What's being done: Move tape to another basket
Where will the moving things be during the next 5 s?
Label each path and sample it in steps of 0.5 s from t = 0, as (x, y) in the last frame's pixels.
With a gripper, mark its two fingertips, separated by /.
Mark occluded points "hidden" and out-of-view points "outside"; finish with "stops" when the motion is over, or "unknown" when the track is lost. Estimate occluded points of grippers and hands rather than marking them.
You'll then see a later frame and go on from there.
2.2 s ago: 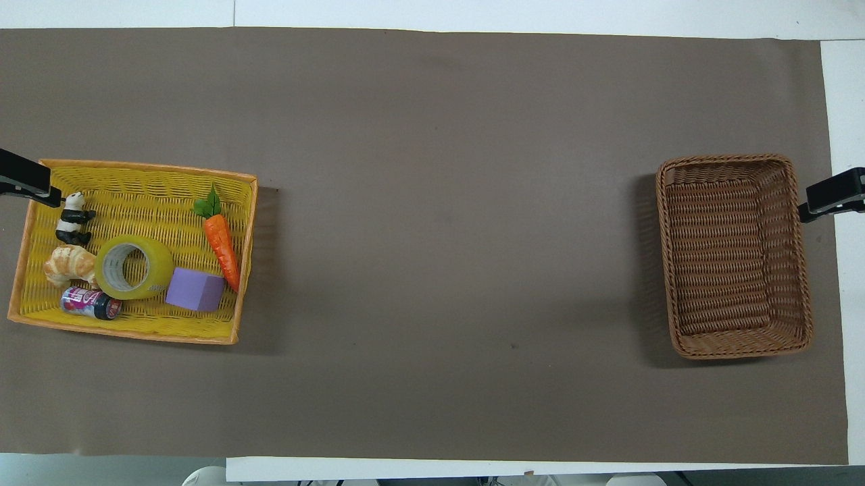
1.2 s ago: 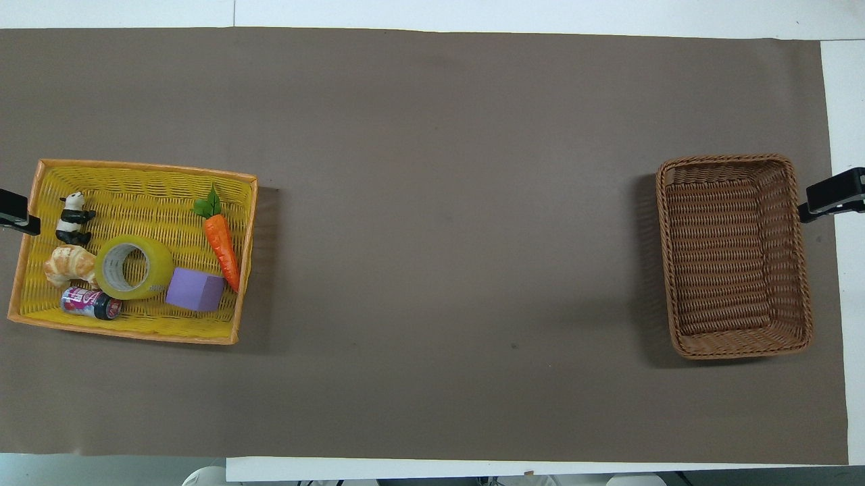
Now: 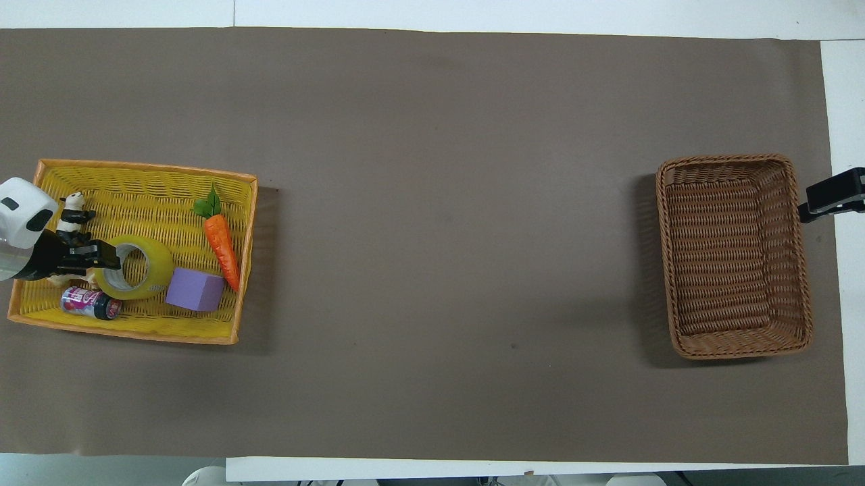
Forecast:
yellow tape roll: (134, 267) (134, 267) (134, 267) (134, 267) (134, 267) (134, 268) (138, 272) (138, 264) (179, 230) (321, 206) (368, 215)
left gripper: (119, 252)/(118, 265) (120, 266)/(115, 274) (121, 271)/(116, 279) (124, 273)/(117, 283) (126, 274)/(118, 286) (130, 273)/(119, 286) (134, 275)/(122, 287) (130, 267)/(120, 270) (169, 233)/(162, 225) (311, 200)/(308, 214) (363, 207)/(359, 219)

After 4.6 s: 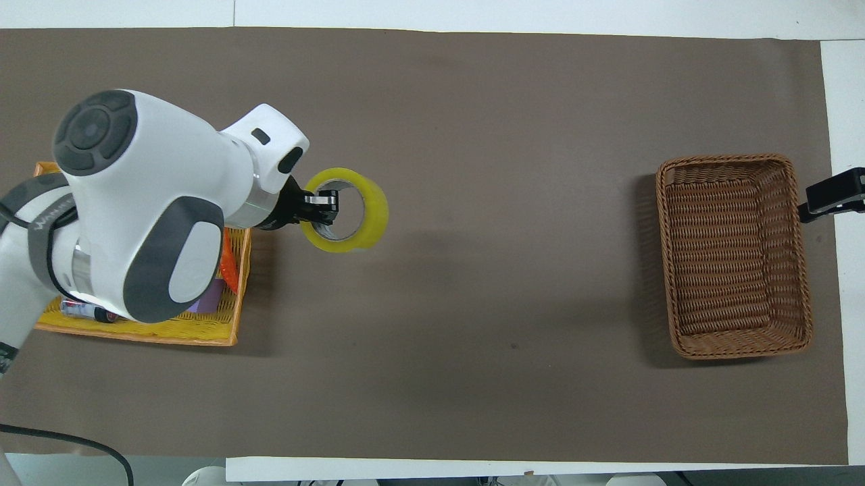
yellow tape roll: (343, 211) (373, 216) (373, 217) (373, 218) (373, 220) (372, 221) (372, 221) (372, 221) (373, 221) (390, 217) (469, 199)
left gripper: (337, 203)/(333, 216) (369, 208)/(365, 220) (369, 209)/(365, 221) (369, 210)/(365, 222) (368, 211)/(364, 223) (368, 212)/(364, 224) (368, 212)/(364, 224) (368, 211)/(364, 224) (365, 209)/(361, 222) (304, 195)/(286, 209) (115, 169)/(49, 188)
right gripper: (799, 209)/(803, 220) (795, 208)/(799, 219) (639, 163)/(654, 186) (499, 141)/(522, 172) (419, 165)/(444, 193) (399, 186)/(424, 208) (389, 195)/(414, 213) (383, 201)/(406, 215) (383, 203)/(403, 214) (401, 202)/(419, 212) (482, 192)/(499, 201)

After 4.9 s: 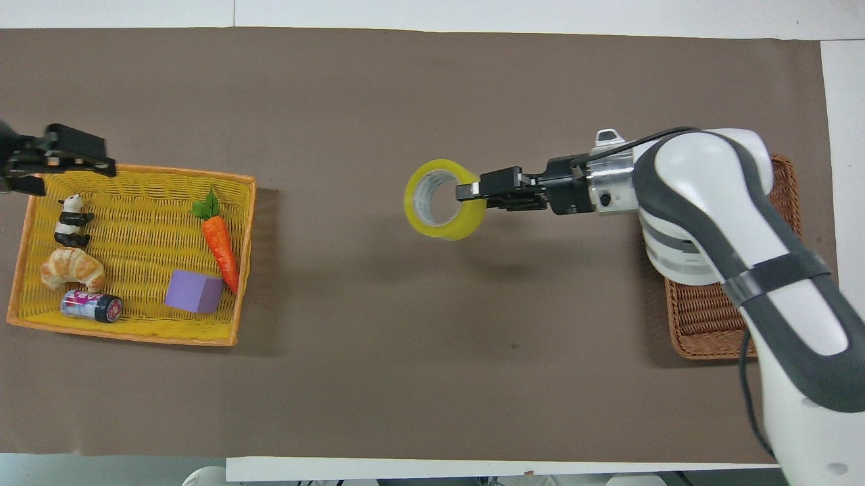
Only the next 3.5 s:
yellow tape roll: (445, 200) (660, 198) (721, 251) (729, 263) stops
left gripper: (115, 169)/(49, 188) outside (86, 194)/(78, 203) (88, 201)/(81, 209) stops
right gripper: (457, 192)/(474, 201) (681, 192)/(692, 201) (744, 248)/(752, 254) (751, 261)/(760, 265) (751, 254)/(761, 258) (764, 234)/(774, 238) (799, 215)/(806, 222) (824, 221)/(828, 229)

